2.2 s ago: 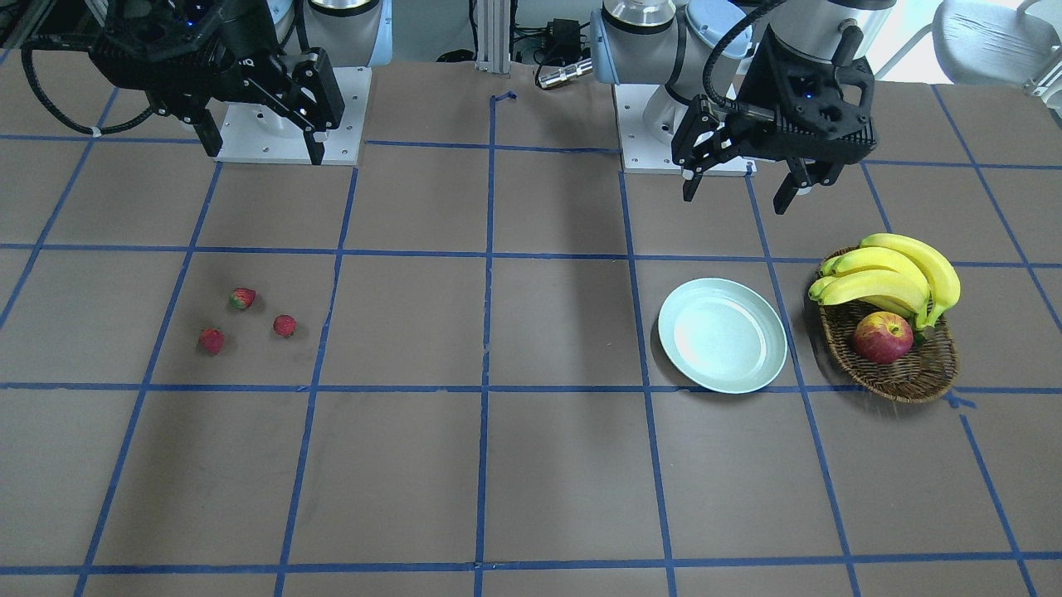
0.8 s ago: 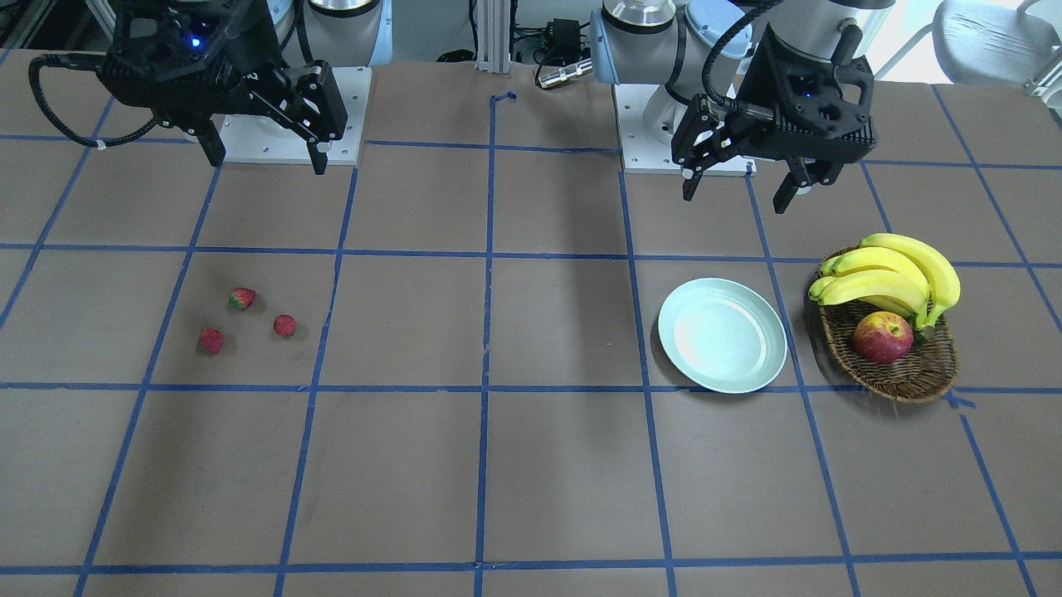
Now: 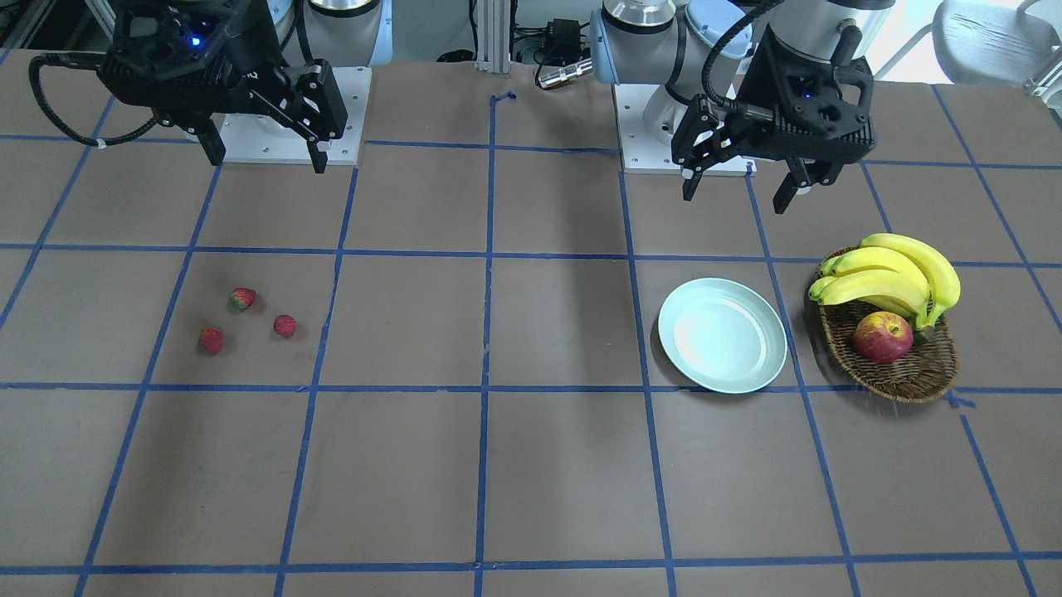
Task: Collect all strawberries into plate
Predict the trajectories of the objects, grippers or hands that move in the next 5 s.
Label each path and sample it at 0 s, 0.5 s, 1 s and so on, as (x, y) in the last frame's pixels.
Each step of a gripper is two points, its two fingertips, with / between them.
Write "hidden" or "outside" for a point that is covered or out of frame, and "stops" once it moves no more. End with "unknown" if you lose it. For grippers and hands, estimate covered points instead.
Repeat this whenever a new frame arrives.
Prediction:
robot's right gripper: (320, 169)/(226, 162) (314, 172)/(221, 165) (283, 209)/(200, 207) (289, 289)/(220, 287) (318, 329)/(259, 328) (314, 329)/(264, 328) (298, 326)/(279, 326) (354, 333)/(335, 332) (471, 328)/(452, 325) (515, 354)/(496, 350) (518, 359)/(497, 355)

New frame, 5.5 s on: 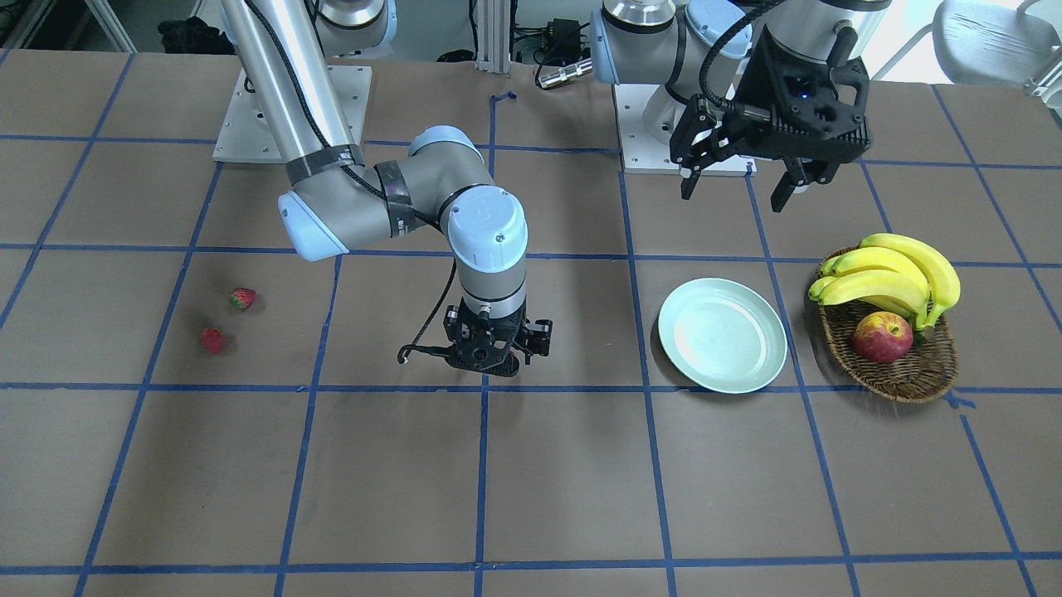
red strawberry: hidden hidden (506, 360) hidden hidden hidden hidden hidden (724, 362) hidden hidden
red strawberry: (242, 298) (242, 298) (242, 298) (242, 298) (242, 298) (244, 302) (300, 303) (355, 302) hidden hidden hidden
robot's left gripper: (773, 207)/(691, 196) (732, 240)/(653, 230) (612, 327)/(542, 320) (562, 361)/(502, 354) (536, 364)/(483, 361) (522, 366)/(491, 364) (536, 366)/(517, 364) (651, 375)/(630, 374) (727, 367)/(707, 364) (726, 360)/(706, 357) (736, 360)/(696, 354)
robot's right gripper: (512, 355)/(455, 346) (406, 320)/(344, 313) (300, 316)/(238, 316) (270, 307)/(219, 305) (264, 300)/(235, 298) (255, 304)/(236, 303) (304, 306)/(284, 305) (427, 306)/(408, 303) (540, 327)/(521, 323) (572, 337)/(553, 332) (565, 338)/(518, 326)

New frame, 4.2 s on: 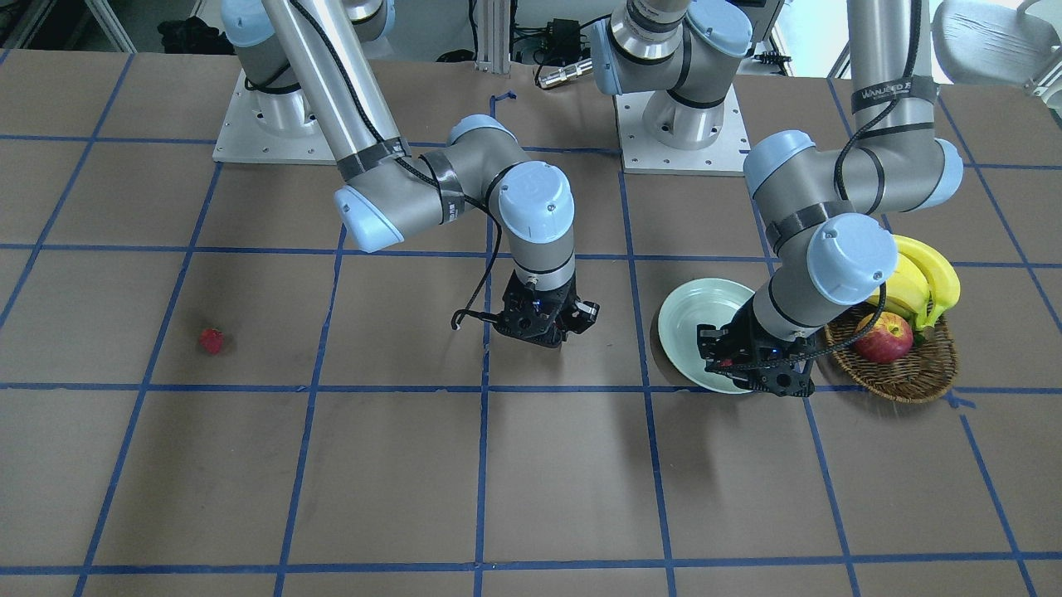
red strawberry: (724, 362) hidden hidden hidden (679, 338) (679, 338) (679, 338) (679, 338) hidden hidden hidden
red strawberry: (211, 340) (211, 340) (211, 340) (211, 340) hidden hidden (211, 340) (232, 339) (302, 331) (395, 319) (488, 308)
robot's left gripper: (730, 366)/(711, 364) (726, 358)/(701, 355) (736, 365)/(692, 361) (641, 356)/(595, 354) (569, 340)/(530, 329) (568, 340)/(534, 327) (579, 344)/(545, 332) (583, 345)/(550, 332) (579, 345)/(559, 337) (629, 358)/(610, 352) (706, 362)/(687, 356)
robot's right gripper: (566, 335)/(548, 330) (574, 338)/(550, 332) (526, 338)/(469, 325) (393, 335)/(332, 331) (265, 334)/(207, 336) (239, 340)/(186, 344) (231, 338)/(206, 340) (259, 336)/(237, 336) (382, 321)/(362, 318) (449, 307)/(430, 303) (523, 307)/(505, 303)

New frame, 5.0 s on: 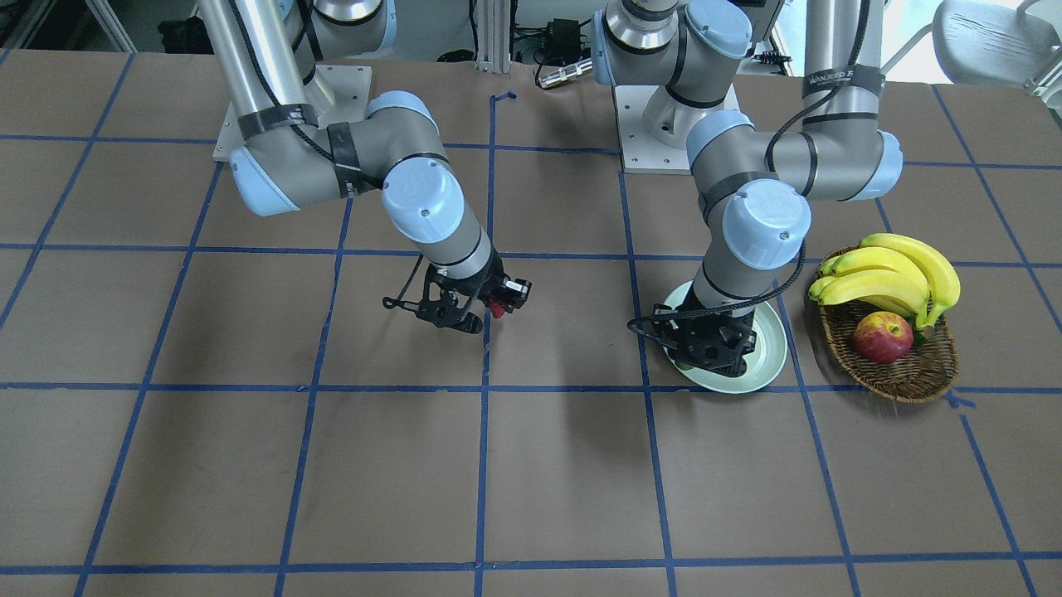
red strawberry: (496, 307) (516, 314) (535, 320) (544, 324) (543, 326) (543, 327) hidden hidden hidden hidden hidden
robot's left gripper: (713, 362)/(693, 357) (751, 361)/(731, 355) (766, 362)/(719, 348) (716, 350)/(669, 338) (609, 326)/(563, 319) (562, 325)/(519, 321) (565, 331)/(526, 328) (554, 332)/(536, 331) (607, 347)/(587, 346) (729, 345)/(708, 343) (748, 330)/(729, 328)
robot's right gripper: (529, 309)/(511, 303) (563, 321)/(543, 315) (554, 329)/(504, 316) (444, 318)/(381, 312) (354, 282)/(281, 277) (326, 226)/(239, 221) (318, 213)/(229, 209) (316, 203)/(223, 203) (314, 202)/(221, 202) (296, 199)/(199, 199) (311, 195)/(218, 194)

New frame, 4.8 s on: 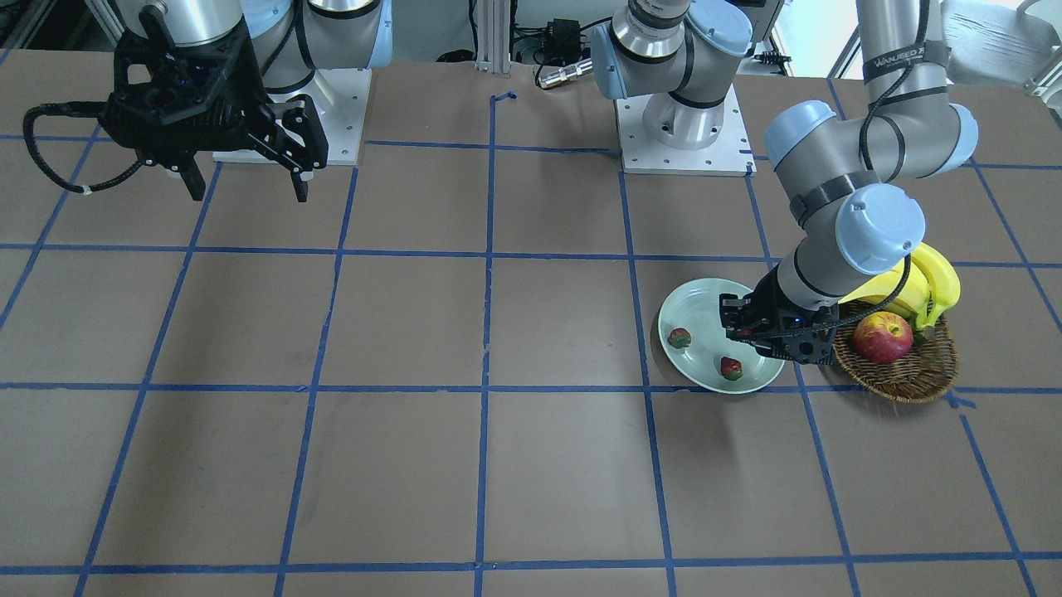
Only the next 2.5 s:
robot's left gripper: (749, 336)/(730, 333) (752, 332)/(730, 329) (807, 321)/(739, 314) (761, 232)/(683, 228) (760, 196)/(674, 192) (759, 190)/(674, 186)

